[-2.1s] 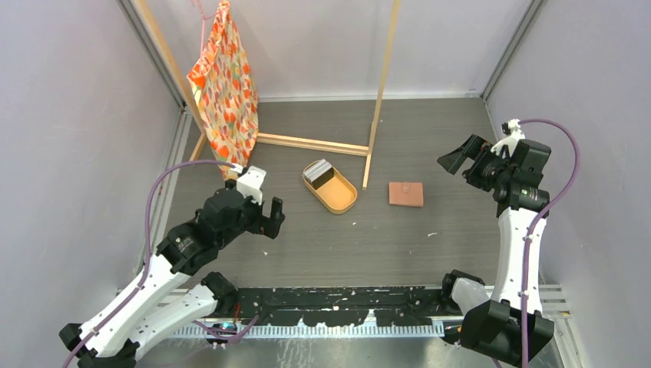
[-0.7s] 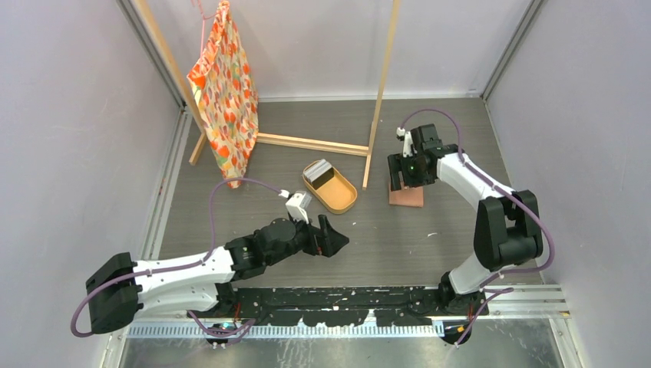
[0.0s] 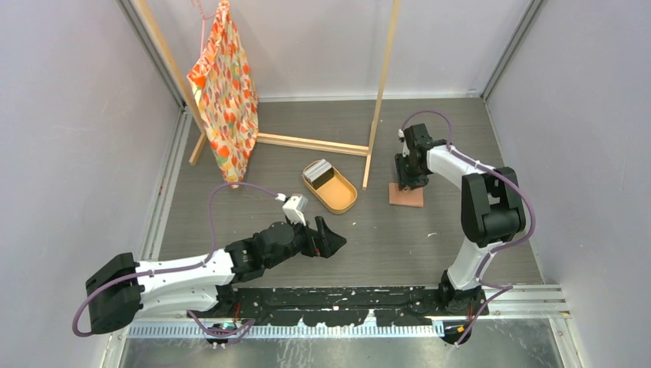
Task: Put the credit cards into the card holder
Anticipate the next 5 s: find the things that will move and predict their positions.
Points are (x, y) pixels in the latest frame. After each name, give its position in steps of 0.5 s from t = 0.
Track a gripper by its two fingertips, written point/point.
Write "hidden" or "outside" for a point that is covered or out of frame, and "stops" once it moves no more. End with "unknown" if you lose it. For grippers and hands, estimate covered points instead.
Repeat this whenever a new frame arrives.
brown leather card holder: (406, 194) (405, 195) (400, 199) (387, 209) (379, 219) (379, 224) (378, 225) (377, 225) stops
robot's left gripper: (324, 235)/(345, 239) (325, 235)/(346, 239) (327, 236)/(347, 239) (334, 238)/(354, 240) (356, 228)/(374, 226) (354, 230)/(369, 226) (340, 236)/(356, 232) (343, 241)/(358, 236) (351, 240)/(363, 234) (351, 238)/(362, 235) (345, 232)/(359, 235)
robot's right gripper: (401, 189)/(412, 188) (403, 189)/(409, 188) (398, 189)/(402, 188) (384, 203)/(386, 202) (379, 208)/(379, 208) (373, 216)/(378, 211) (368, 224)/(374, 216) (372, 219)/(372, 219) (370, 218)/(371, 217) (370, 218)/(370, 218) (377, 207)/(378, 206)

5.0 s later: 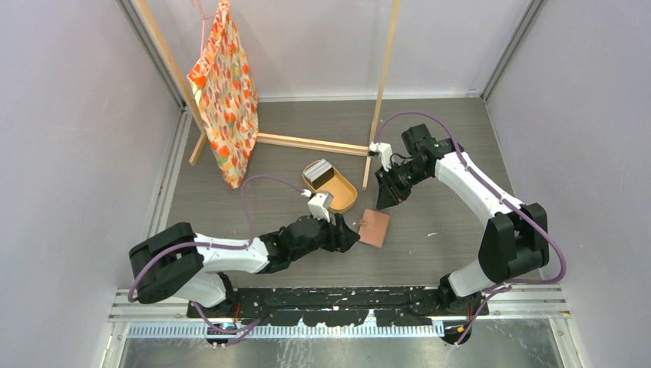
brown leather card holder: (373, 228) (373, 228) (373, 228) (373, 228) (373, 227) (371, 227) (368, 228) (360, 230) (361, 232) (365, 230) (360, 233)
robot's left gripper: (345, 231)/(359, 235) (357, 212)/(374, 220) (355, 218)/(368, 226) (360, 220)/(362, 221) (350, 221)/(351, 221) (358, 219)/(359, 219) (355, 222)/(355, 222) (344, 227)/(345, 227) (349, 225)/(349, 225) (341, 229)/(342, 229) (312, 239)/(328, 238)
robot's right gripper: (378, 207)/(379, 205) (384, 202)/(387, 200) (385, 201)/(388, 199) (386, 201)/(389, 199) (377, 206)/(381, 204) (364, 211)/(373, 210) (366, 217)/(375, 214) (377, 216)/(379, 215) (357, 226)/(367, 221) (371, 218)/(371, 217) (373, 217)/(373, 217)

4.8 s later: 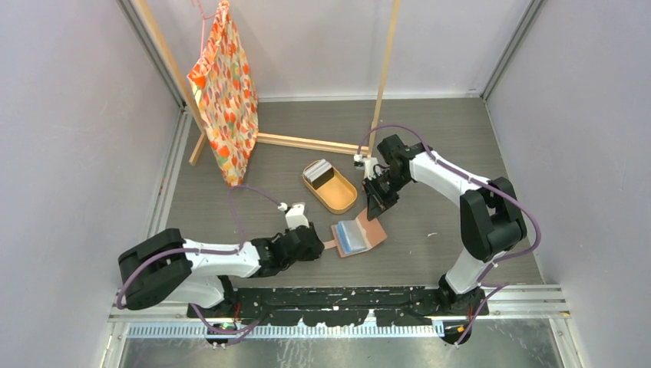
brown leather card holder: (358, 234) (363, 233) (363, 233) (363, 233) (363, 233) (363, 233) (363, 233) (363, 233) (362, 234) (368, 234) (379, 233)
robot's left gripper: (318, 244)/(323, 244) (318, 233)/(335, 233) (348, 229)/(360, 228) (348, 227)/(360, 225) (346, 231)/(359, 228) (347, 232)/(359, 229) (351, 231)/(359, 229) (357, 227)/(365, 225) (363, 224)/(368, 223) (366, 225)/(371, 224) (379, 225)/(385, 224)

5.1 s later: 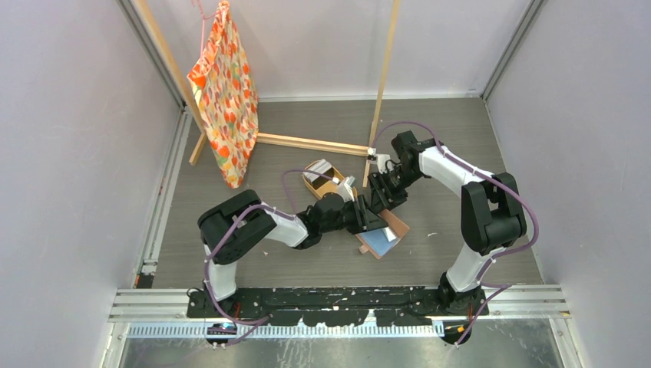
brown leather card holder: (382, 233) (385, 232) (386, 231) (387, 231) (388, 230) (390, 229) (393, 228) stops
robot's left gripper: (381, 225)/(387, 223) (383, 221)/(392, 219) (384, 222)/(395, 219) (385, 221)/(397, 218) (390, 211)/(400, 210) (382, 219)/(391, 218) (374, 229)/(381, 228) (366, 232)/(373, 232) (376, 224)/(384, 225) (390, 231)/(393, 231) (378, 235)/(381, 235)
robot's right gripper: (371, 215)/(381, 213) (375, 215)/(383, 212) (377, 215)/(387, 212) (379, 214)/(386, 212) (383, 212)/(389, 210) (386, 209)/(396, 207) (396, 210)/(406, 207) (402, 213)/(417, 207) (401, 209)/(415, 202) (406, 209)/(416, 204) (407, 220)/(416, 215)

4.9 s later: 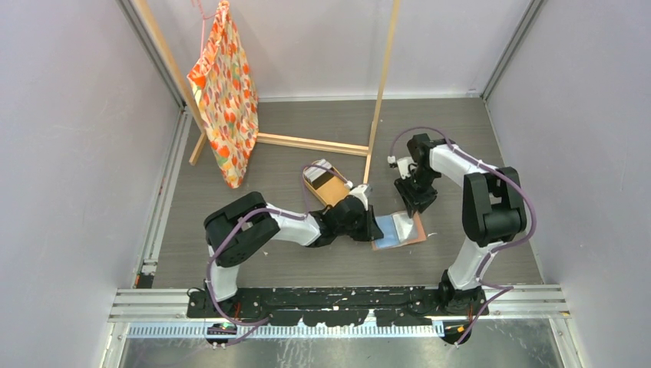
brown leather card holder: (398, 230) (395, 230) (392, 229) (389, 229) (392, 229) (393, 231) (388, 236) stops
robot's left gripper: (380, 234)/(382, 235) (369, 239)/(372, 239) (378, 232)/(381, 233) (391, 229)/(394, 229) (372, 220)/(385, 225) (376, 228)/(390, 232) (393, 229)/(402, 230) (398, 236)/(407, 236) (396, 235)/(405, 236) (387, 232)/(396, 233) (348, 241)/(366, 242)
robot's right gripper: (410, 216)/(419, 212) (402, 219)/(416, 210) (399, 207)/(414, 197) (397, 206)/(411, 199) (406, 211)/(411, 209) (409, 215)/(414, 214) (405, 217)/(410, 215) (399, 216)/(409, 213) (399, 218)/(402, 218) (397, 231)/(399, 230) (397, 230)/(399, 230)

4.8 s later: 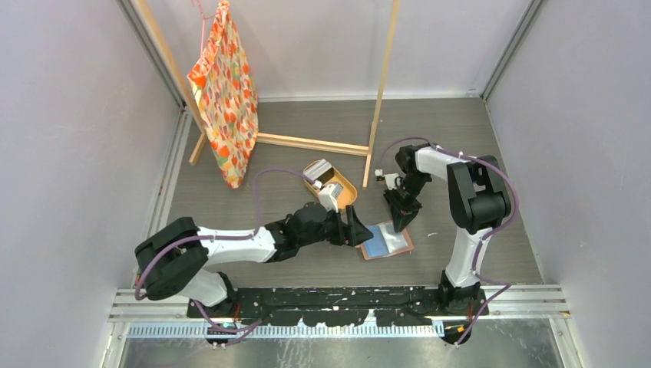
brown leather card holder: (384, 240) (386, 239) (388, 238) (387, 231) (386, 224) (385, 218) (385, 214) (382, 214) (378, 230) (374, 238) (373, 238)
robot's left gripper: (355, 232)/(372, 234) (357, 244)/(373, 240) (374, 237)/(375, 237) (377, 226)/(378, 226) (380, 221)/(381, 221) (381, 214)/(382, 215) (381, 210)/(381, 210) (377, 211)/(377, 211) (366, 235)/(366, 235) (350, 239)/(359, 237) (319, 213)/(344, 221)
robot's right gripper: (397, 230)/(399, 230) (397, 230)/(399, 230) (395, 228)/(398, 227) (392, 216)/(399, 215) (384, 210)/(393, 211) (384, 206)/(390, 208) (386, 203)/(389, 205) (385, 203)/(391, 205) (391, 202)/(407, 200) (391, 203)/(405, 200) (397, 199)/(412, 188)

